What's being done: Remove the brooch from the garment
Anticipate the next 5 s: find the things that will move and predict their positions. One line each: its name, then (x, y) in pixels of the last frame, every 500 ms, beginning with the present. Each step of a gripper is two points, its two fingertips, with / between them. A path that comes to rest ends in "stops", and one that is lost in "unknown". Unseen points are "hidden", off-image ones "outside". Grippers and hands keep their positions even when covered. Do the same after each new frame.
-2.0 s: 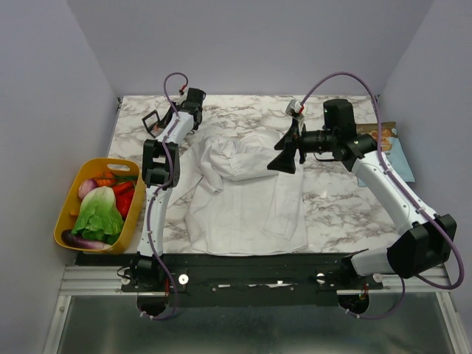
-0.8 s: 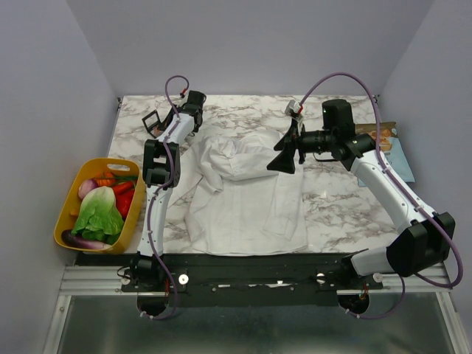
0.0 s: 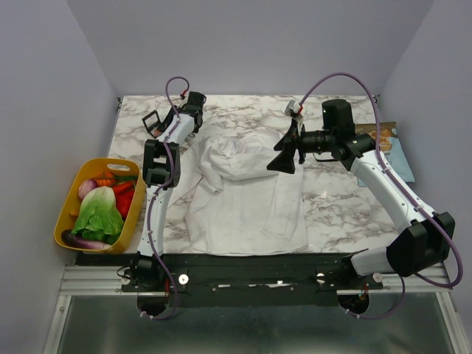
robot's left gripper: (157, 129)/(159, 131) (157, 129)/(162, 132) (158, 129)/(164, 132) (159, 127)/(166, 129) (159, 125)/(165, 128) (155, 122)/(170, 127) (162, 113)/(183, 122) (217, 116)/(238, 131) (229, 141)/(245, 156) (222, 158)/(238, 174) (219, 142)/(238, 156)
robot's right gripper: (268, 166)/(274, 149) (268, 166)/(274, 149) (267, 166)/(274, 149) (267, 166)/(274, 149) (267, 166)/(274, 150) (267, 166)/(274, 150) (267, 166)/(274, 149) (278, 156)/(288, 142) (282, 152)/(293, 138) (282, 152)/(292, 139) (275, 141)/(287, 134)

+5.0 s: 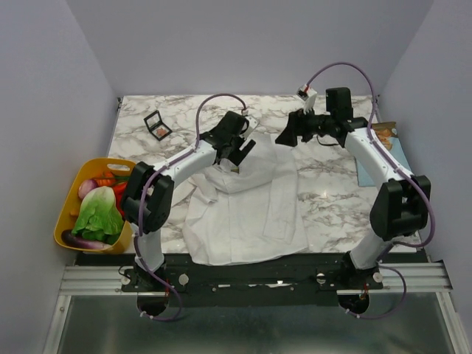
white shirt: (241, 201) (241, 201) (241, 201) (241, 201) (243, 194) (244, 190) stops
round green and orange brooch: (235, 170) (234, 170) (234, 170) (234, 170) (243, 156) (250, 139) stops
robot's left gripper: (219, 142)/(237, 156) (201, 146)/(221, 159) (201, 148)/(221, 160) (202, 148)/(222, 161) (201, 138)/(221, 151) (208, 132)/(228, 145) (213, 141)/(233, 153) (206, 149)/(226, 160) (199, 143)/(220, 153) (202, 142)/(223, 152) (208, 133)/(229, 142)
robot's right gripper: (275, 141)/(287, 134) (260, 128)/(275, 123) (261, 143)/(277, 138) (268, 143)/(268, 143) (285, 124)/(285, 124) (301, 101)/(301, 101) (285, 114)/(298, 111) (256, 114)/(269, 108) (250, 128)/(264, 121) (249, 140)/(263, 134) (259, 150)/(261, 149)

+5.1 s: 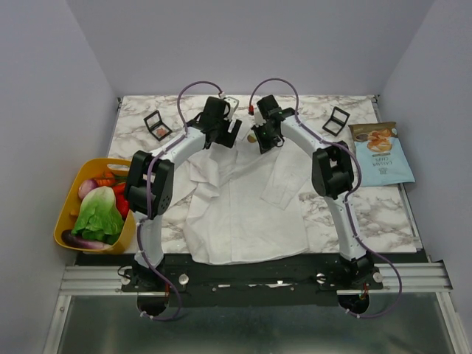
round green and orange brooch: (252, 138) (259, 145) (260, 145) (260, 145) (260, 145) (258, 146) stops
robot's left gripper: (211, 132)/(232, 140) (225, 125)/(246, 134) (223, 144)/(243, 152) (223, 148)/(243, 155) stops
robot's right gripper: (261, 153)/(263, 152) (263, 161)/(267, 159) (254, 137)/(265, 133) (260, 141)/(271, 139) (259, 146)/(268, 145) (257, 148)/(264, 147) (254, 148)/(258, 148) (253, 146)/(258, 146) (256, 147)/(263, 148) (256, 141)/(264, 142) (252, 144)/(261, 145)

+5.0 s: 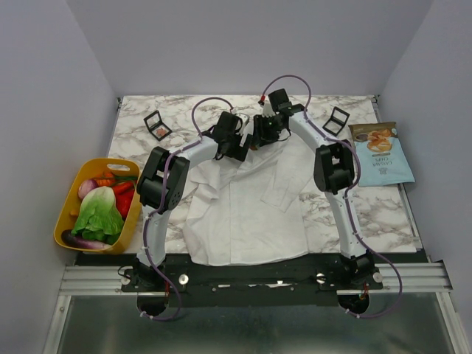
robot's left gripper: (225, 149)/(245, 156) (226, 145)/(246, 153) (225, 145)/(246, 152) (226, 144)/(246, 152) (228, 138)/(248, 145) (220, 140)/(240, 147) (211, 142)/(232, 148) stops

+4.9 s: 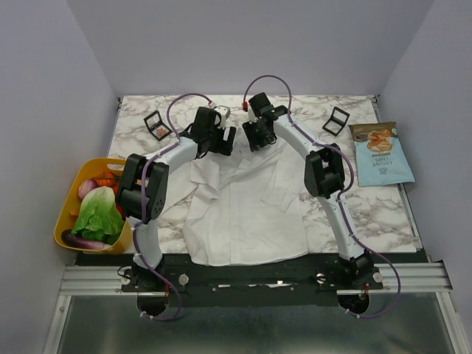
round green and orange brooch: (256, 147) (256, 147) (255, 146) (255, 146) hidden hidden hidden (250, 173) hidden hidden hidden
robot's left gripper: (212, 143)/(233, 149) (212, 142)/(232, 148) (212, 142)/(232, 148) (212, 142)/(232, 148) (211, 143)/(231, 149) (214, 130)/(233, 140) (226, 137)/(238, 157) (233, 146)/(242, 170) (241, 159)/(247, 184) (249, 162)/(250, 185) (254, 167)/(253, 189)
robot's right gripper: (251, 150)/(261, 146) (252, 150)/(260, 147) (248, 148)/(261, 142) (250, 148)/(259, 144) (248, 150)/(257, 146) (248, 143)/(255, 139) (248, 157)/(250, 154) (253, 166)/(255, 163) (276, 154)/(282, 151) (285, 163)/(294, 159) (288, 164)/(297, 160)

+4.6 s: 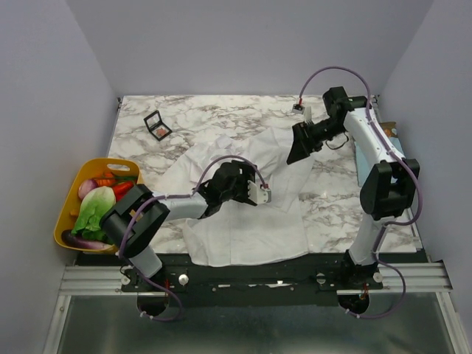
robot's left gripper: (250, 163)/(250, 186) (253, 167)/(253, 189) (252, 162)/(253, 180) (248, 163)/(249, 178) (247, 160)/(249, 179) (247, 166)/(248, 174) (248, 168)/(248, 173) (248, 168)/(249, 170) (250, 168)/(250, 170) (252, 167)/(252, 168) (251, 163)/(252, 165)
robot's right gripper: (287, 162)/(296, 158) (288, 165)/(297, 161) (288, 164)/(297, 160) (288, 164)/(296, 160) (288, 164)/(296, 161) (288, 164)/(296, 161) (288, 164)/(296, 161) (289, 160)/(297, 155) (287, 148)/(295, 141) (272, 146)/(281, 140) (265, 155)/(275, 149)

